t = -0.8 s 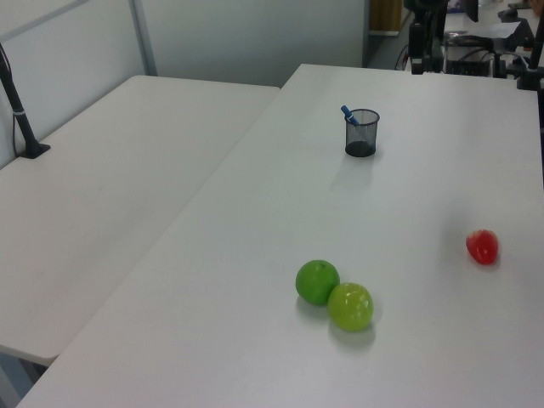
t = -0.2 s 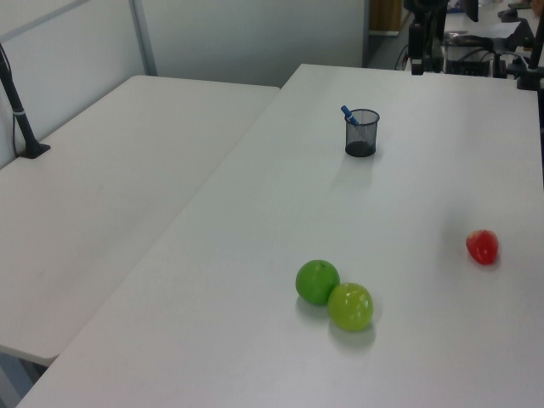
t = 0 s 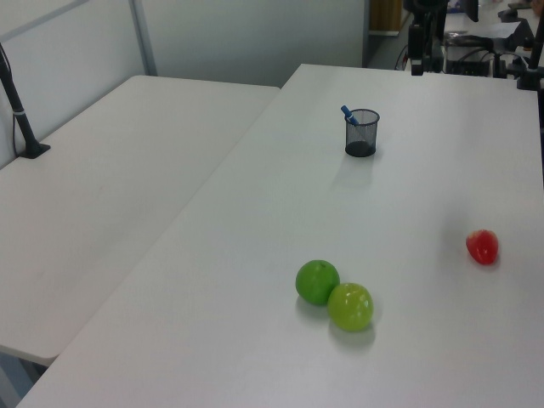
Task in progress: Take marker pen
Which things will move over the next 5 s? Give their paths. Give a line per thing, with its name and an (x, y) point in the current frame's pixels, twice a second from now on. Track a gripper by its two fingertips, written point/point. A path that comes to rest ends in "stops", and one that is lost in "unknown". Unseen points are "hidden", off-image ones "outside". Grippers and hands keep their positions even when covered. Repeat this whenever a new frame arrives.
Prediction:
blue and white marker pen: (357, 127) (357, 127) (357, 127) (357, 127) (357, 127) (357, 127) (357, 127) (358, 127) (357, 126) (356, 116) (356, 95)
gripper: (425, 55)/(416, 74) (424, 57)/(415, 76) (394, 63)/(381, 82) (378, 73)/(364, 91) (365, 83)/(352, 101) (354, 95)/(343, 111) (348, 105)/(343, 112) (347, 106)/(344, 111) (346, 106)/(344, 109) (344, 99)/(342, 103) (345, 71)/(342, 75)

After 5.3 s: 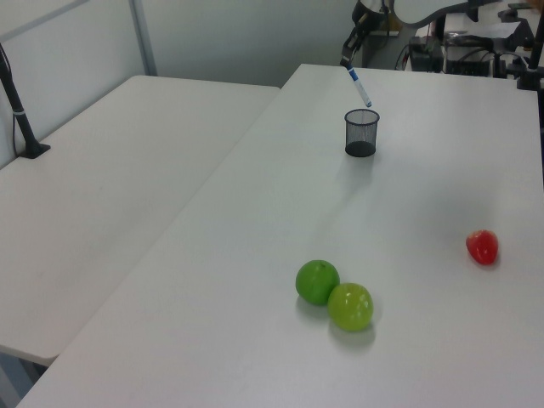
blue and white marker pen: (358, 83) (356, 85) (363, 111) (374, 145) (378, 182) (378, 199) (376, 211) stops
gripper: (347, 61)/(344, 64) (345, 61)/(342, 64) (346, 87)/(343, 90) (353, 125)/(352, 128) (354, 168)/(353, 171) (355, 182)/(354, 186) (356, 187)/(354, 193) (357, 179)/(351, 196) (356, 174)/(349, 193) (360, 131)/(353, 152) (393, 74)/(384, 94)

